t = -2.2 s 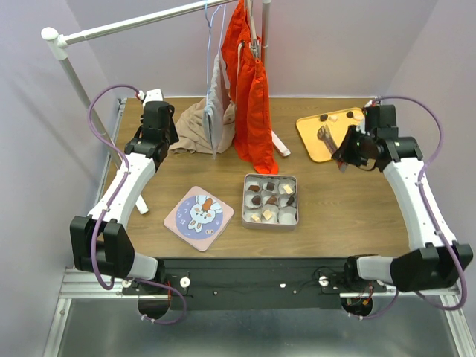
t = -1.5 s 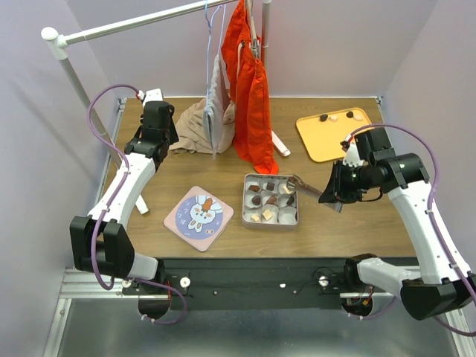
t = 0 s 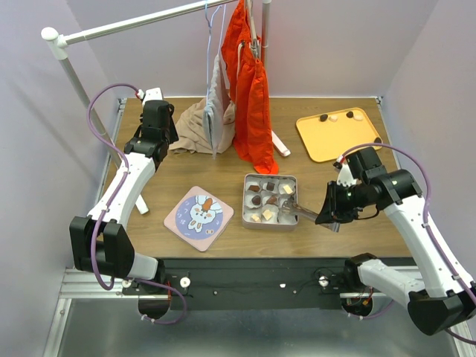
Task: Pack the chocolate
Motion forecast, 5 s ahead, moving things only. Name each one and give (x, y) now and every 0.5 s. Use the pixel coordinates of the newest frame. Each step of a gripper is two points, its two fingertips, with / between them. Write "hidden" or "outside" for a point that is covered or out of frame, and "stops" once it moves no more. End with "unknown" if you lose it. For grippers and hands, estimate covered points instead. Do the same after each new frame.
metal tongs: (309, 215) (309, 211) (324, 187) (360, 181) hidden (351, 197) stops
white chocolate piece: (285, 210) (285, 220) stops
robot's left gripper: (161, 133)/(170, 131) (161, 133)/(170, 131) (161, 133)/(170, 131) (161, 133)/(170, 131) (161, 134)/(169, 132) (161, 135)/(169, 133) (165, 148)/(174, 145) (172, 190)/(181, 186) (160, 209)/(167, 202) (160, 221)/(174, 204) (167, 209)/(180, 193)
robot's right gripper: (318, 222)/(322, 223) (316, 222)/(324, 223) (324, 192)/(328, 192) (355, 190)/(359, 191) (348, 196)/(356, 202) (340, 191)/(361, 206) (317, 170)/(339, 182) (256, 171)/(277, 171) (212, 204)/(231, 196) (212, 211)/(230, 202) (210, 214)/(228, 207)

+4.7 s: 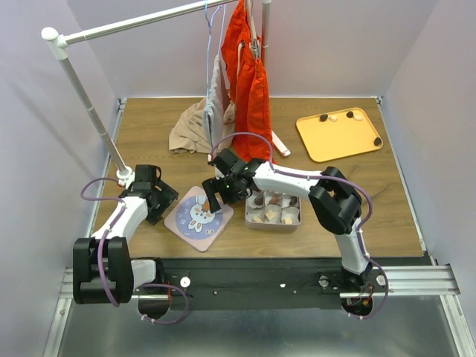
pink tin lid with rabbit picture: (199, 218) (198, 219) (198, 219) (198, 219) (195, 216) (191, 214) (187, 211) stops
robot's left gripper: (162, 215)/(176, 199) (162, 205)/(176, 189) (148, 198)/(163, 182) (136, 200)/(151, 184) (149, 191)/(165, 177) (162, 195)/(178, 183) (164, 195)/(179, 183) (162, 198)/(177, 185) stops
robot's right gripper: (212, 212)/(230, 204) (210, 213)/(228, 207) (208, 232)/(225, 219) (208, 254)/(224, 240) (201, 247)/(218, 234) (207, 223)/(226, 215) (195, 218)/(213, 213) (195, 201)/(213, 197) (195, 205)/(214, 206) (199, 203)/(220, 205) (194, 200)/(214, 206)

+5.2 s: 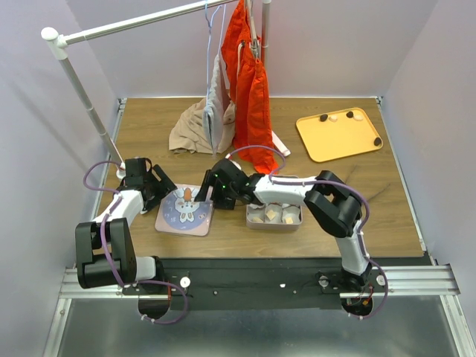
pink tin lid with rabbit picture: (185, 210) (183, 210) (181, 205) (180, 203) (208, 205) (251, 199) (268, 197) (273, 197) (274, 198) stops
robot's left gripper: (161, 200)/(176, 187) (160, 199)/(175, 187) (163, 199)/(177, 187) (160, 193)/(175, 181) (148, 168)/(166, 158) (170, 160)/(188, 155) (183, 170)/(200, 166) (186, 170)/(203, 166) (188, 172)/(205, 167) stops
robot's right gripper: (195, 201)/(213, 207) (192, 203)/(206, 210) (187, 200)/(197, 204) (186, 199)/(187, 199) (210, 203)/(211, 203) (265, 190)/(266, 191) (279, 190)/(280, 191) (284, 188)/(285, 189) (285, 191)/(285, 192) (287, 192)/(287, 193) (289, 192)/(290, 193)

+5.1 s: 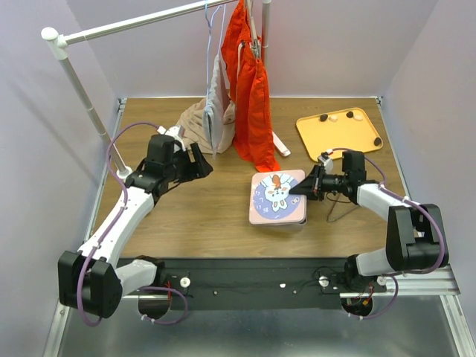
pink tin lid with rabbit picture: (278, 197) (281, 193) (283, 192) (285, 195) (286, 200) (288, 200) stops
robot's left gripper: (195, 172)/(212, 168) (237, 184)/(254, 184) (237, 181)/(255, 181) (241, 182)/(258, 182) (243, 184)/(260, 183) (244, 180)/(261, 180) (244, 180)/(262, 180) (245, 183)/(262, 184) (249, 185)/(266, 186) (253, 188)/(271, 191) (257, 190)/(274, 193)
robot's right gripper: (290, 192)/(291, 193) (293, 189)/(293, 190) (298, 186)/(298, 187) (298, 190)/(298, 191) (298, 191)/(300, 196) (299, 188)/(304, 200) (302, 190)/(311, 202) (309, 192)/(323, 203) (314, 196)/(323, 203) (312, 198)/(323, 206) (313, 199)/(317, 203)

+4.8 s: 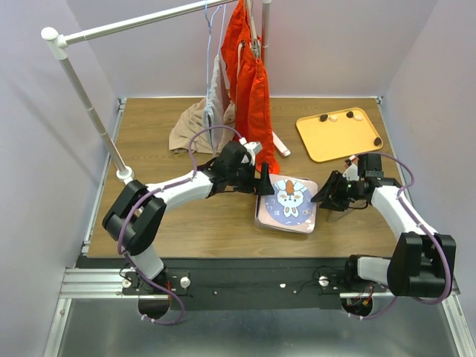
robot's left gripper: (256, 189)/(274, 192) (257, 191)/(274, 194) (258, 191)/(275, 194) (259, 190)/(275, 193) (258, 187)/(275, 192) (257, 184)/(275, 189) (254, 183)/(272, 187) (249, 181)/(267, 184) (247, 179)/(265, 183) (245, 178)/(263, 183) (241, 179)/(260, 183)
robot's right gripper: (312, 199)/(319, 205) (312, 199)/(317, 203) (311, 198)/(315, 202) (310, 197)/(314, 200) (307, 188)/(322, 200) (299, 206)/(313, 211) (268, 240)/(284, 239) (265, 230)/(282, 229) (265, 228)/(282, 228) (266, 225)/(282, 225) (269, 208)/(285, 208)

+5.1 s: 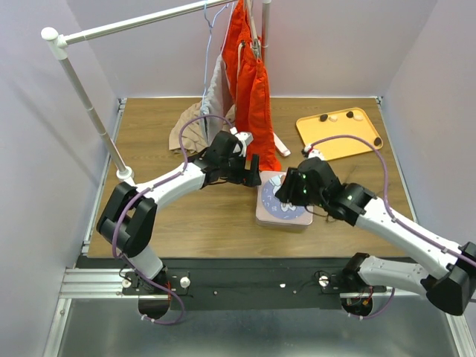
robot's left gripper: (242, 178)/(260, 183) (243, 175)/(262, 179) (246, 173)/(265, 178) (257, 173)/(276, 179) (267, 173)/(284, 178) (264, 172)/(280, 177) (270, 177)/(278, 180) (265, 181)/(271, 184) (266, 201)/(268, 202) (258, 209)/(261, 211) (269, 198)/(272, 200)
robot's right gripper: (277, 194)/(287, 195) (302, 175)/(303, 176) (298, 174)/(298, 174) (297, 171)/(297, 171) (310, 169)/(311, 169) (313, 178)/(313, 178) (302, 183)/(302, 183) (302, 181)/(302, 181) (304, 203)/(304, 203) (300, 201)/(300, 201) (295, 205)/(295, 205)

